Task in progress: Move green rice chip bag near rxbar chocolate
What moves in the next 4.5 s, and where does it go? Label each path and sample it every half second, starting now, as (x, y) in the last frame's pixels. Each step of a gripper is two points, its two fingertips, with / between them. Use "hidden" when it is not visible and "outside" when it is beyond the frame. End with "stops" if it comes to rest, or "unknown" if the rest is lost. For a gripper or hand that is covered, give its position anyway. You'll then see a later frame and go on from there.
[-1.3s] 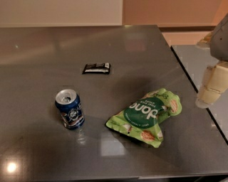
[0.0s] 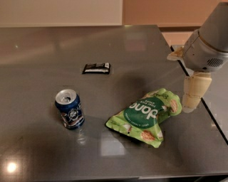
green rice chip bag: (145, 116) (145, 116) (145, 116) (144, 114) (142, 107) (140, 99) (136, 83) (132, 66) (128, 56) (127, 55)
robot gripper with beige fingers: (168, 58)/(187, 111) (158, 68)/(184, 119) (152, 78)/(178, 123) (149, 84)/(170, 121) (148, 81)/(163, 109) (147, 78)/(156, 98) (142, 64)/(150, 81) (139, 48)/(146, 65) (136, 39)/(142, 55) (135, 40)/(140, 55)

